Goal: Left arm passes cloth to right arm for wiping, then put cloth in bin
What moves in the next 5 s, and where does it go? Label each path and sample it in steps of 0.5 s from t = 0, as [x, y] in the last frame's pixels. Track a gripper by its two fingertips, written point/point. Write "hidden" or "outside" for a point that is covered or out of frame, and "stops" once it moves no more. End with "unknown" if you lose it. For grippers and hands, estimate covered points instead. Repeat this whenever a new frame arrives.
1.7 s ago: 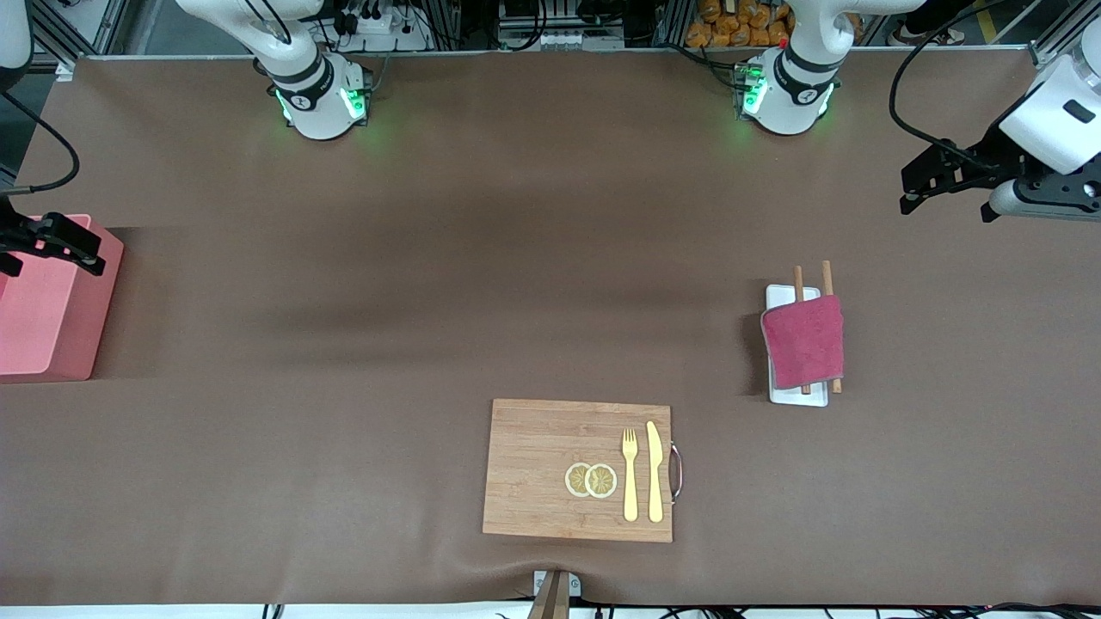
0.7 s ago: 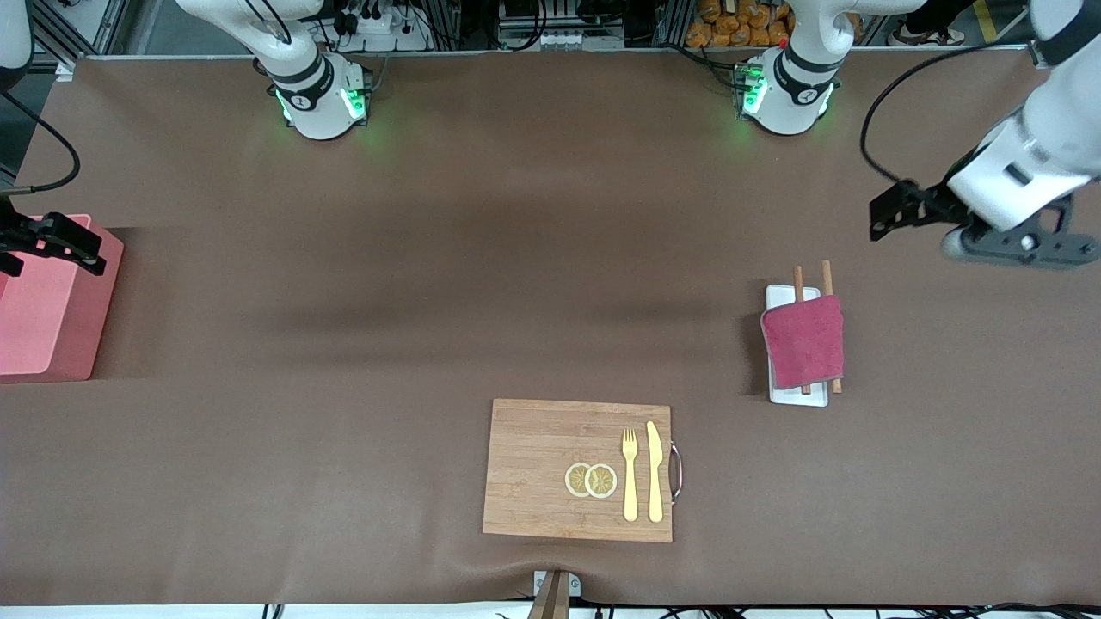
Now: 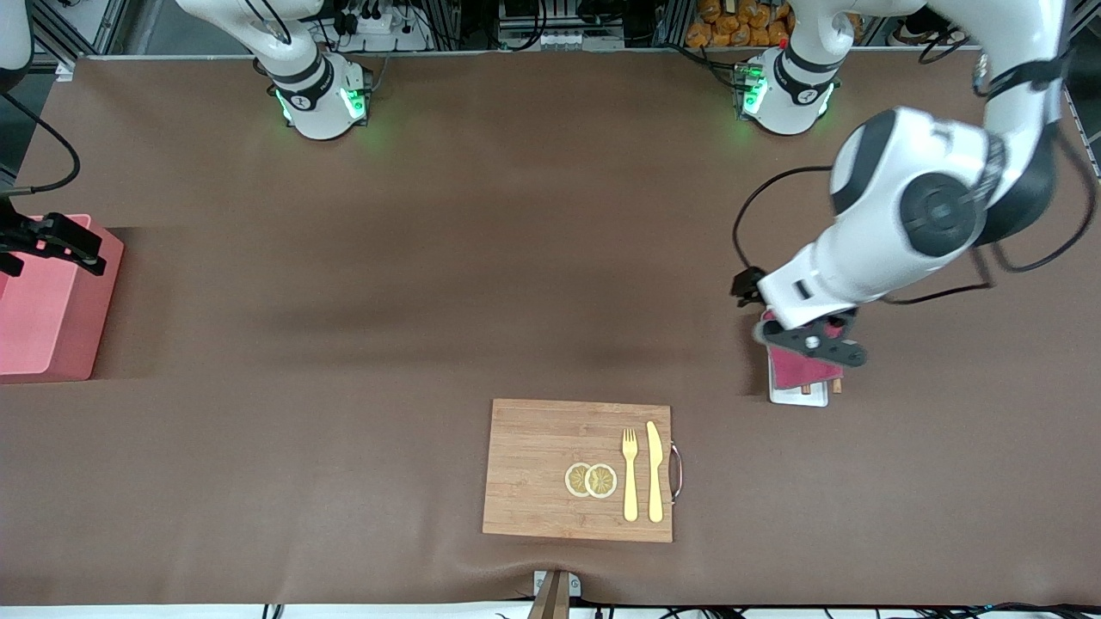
pink cloth: [803, 340] [803, 340] [803, 340] [803, 340] [803, 340] [803, 340] [803, 340] [803, 340] [803, 338] [780, 326] [732, 309]
robot's left gripper: [742, 303]/[800, 320] [737, 327]/[786, 356] [747, 350]/[788, 385] [764, 365]/[799, 405] [779, 356]/[811, 398] [785, 341]/[814, 383] [791, 338]/[821, 380] [798, 342]/[813, 360] [810, 349]/[811, 349] [815, 329]/[816, 330] [699, 282]/[701, 283]
robot's right gripper: [22, 270]/[99, 269] [22, 270]/[99, 269] [24, 271]/[100, 270] [24, 271]/[101, 271] [35, 266]/[109, 266] [47, 266]/[119, 268] [47, 266]/[119, 268] [47, 266]/[119, 268] [47, 266]/[119, 268] [73, 254]/[137, 262] [169, 214]/[214, 244]

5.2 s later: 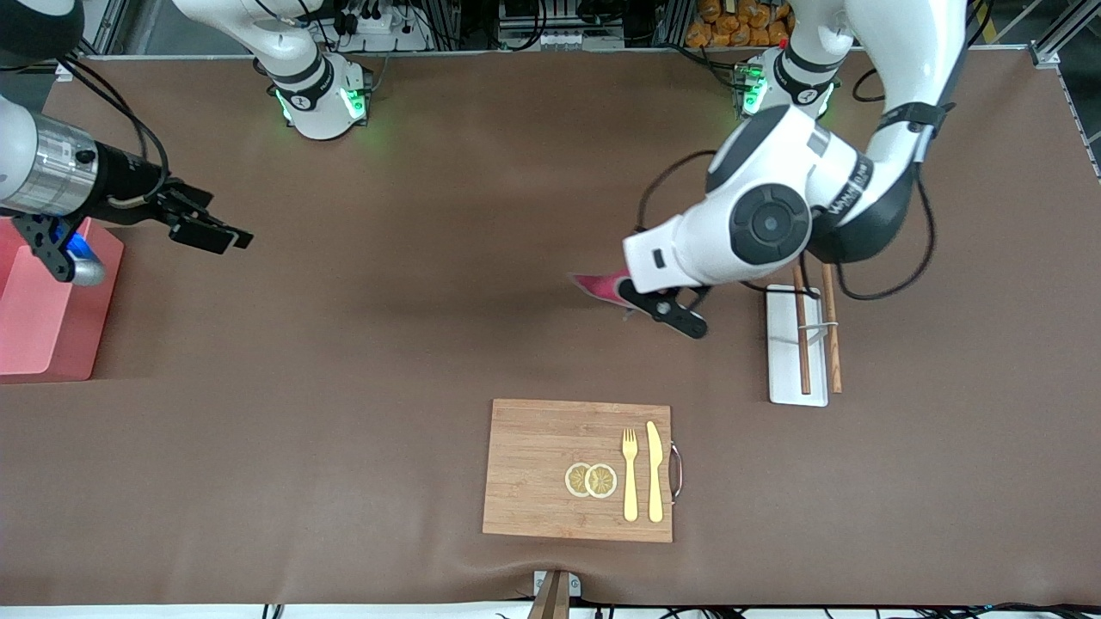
pink cloth: [614, 287] [532, 264] [479, 255] [446, 249] [445, 251] [424, 276] [407, 308] [330, 332] [196, 341] [176, 344] [237, 348]
robot's left gripper: [649, 261]/[651, 262] [531, 227]/[533, 228] [450, 212]/[451, 212] [424, 206]/[425, 206] [427, 215]/[435, 217] [457, 241]/[510, 256] [622, 308]/[678, 311] [801, 327]/[860, 330] [873, 267]/[943, 269] [926, 192]/[1007, 200] [939, 174]/[1020, 180]
robot's right gripper: [214, 201]/[251, 239] [303, 206]/[330, 256] [367, 207]/[392, 259] [446, 195]/[468, 242] [458, 214]/[459, 217] [434, 238]/[435, 240] [426, 296]/[427, 297] [331, 319]/[332, 320] [182, 321]/[184, 321] [126, 328]/[128, 327] [237, 342]/[239, 342]

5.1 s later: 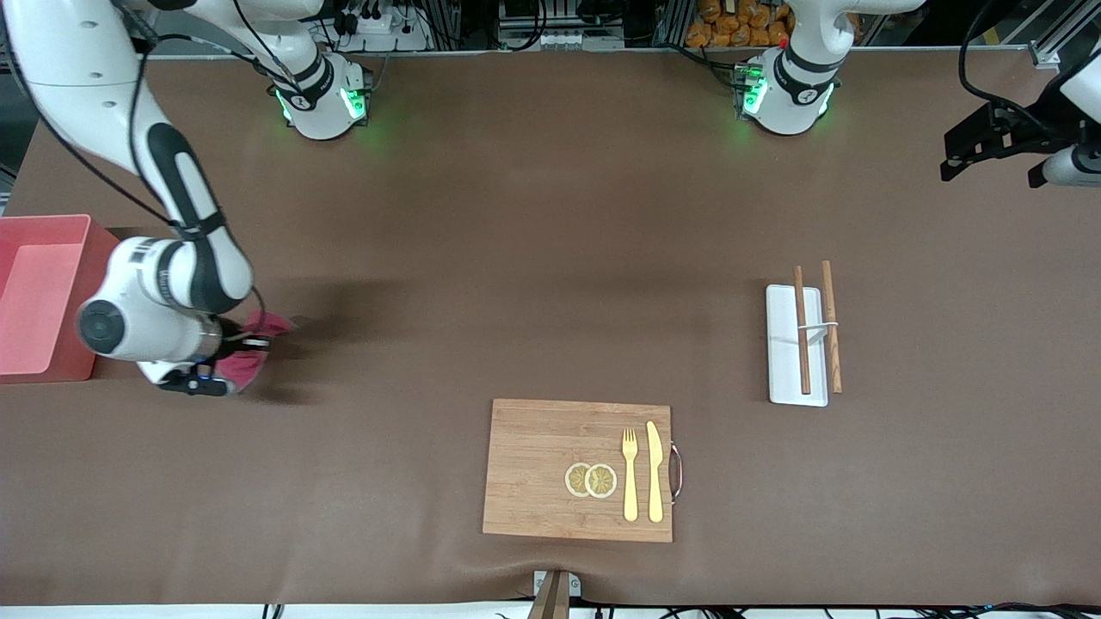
pink cloth: [249, 349] [389, 333] [351, 323] [217, 318] [82, 313] [20, 305] [8, 299] [24, 304] stops
robot's left gripper: [945, 176]/[1026, 181] [934, 197]/[1013, 204] [914, 218]/[989, 224] [913, 218]/[988, 224] [920, 216]/[996, 222] stops
robot's right gripper: [260, 343]/[261, 343] [411, 327]/[413, 328] [445, 324]/[447, 325] [292, 332]/[294, 332] [100, 311]/[102, 311] outside outside outside/[12, 297] outside outside/[38, 285] [61, 286]/[119, 288]

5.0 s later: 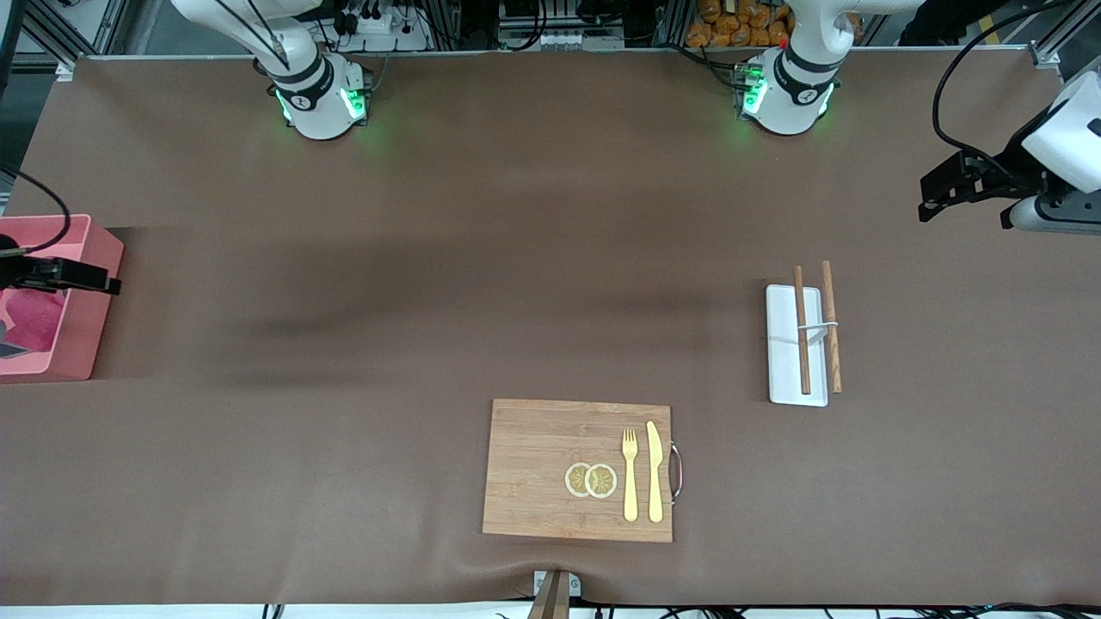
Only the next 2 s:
robot's right gripper: [58, 286]/[116, 288] [47, 272]/[109, 277] [58, 239]/[124, 249] [4, 212]/[72, 223] [13, 238]/[81, 249]

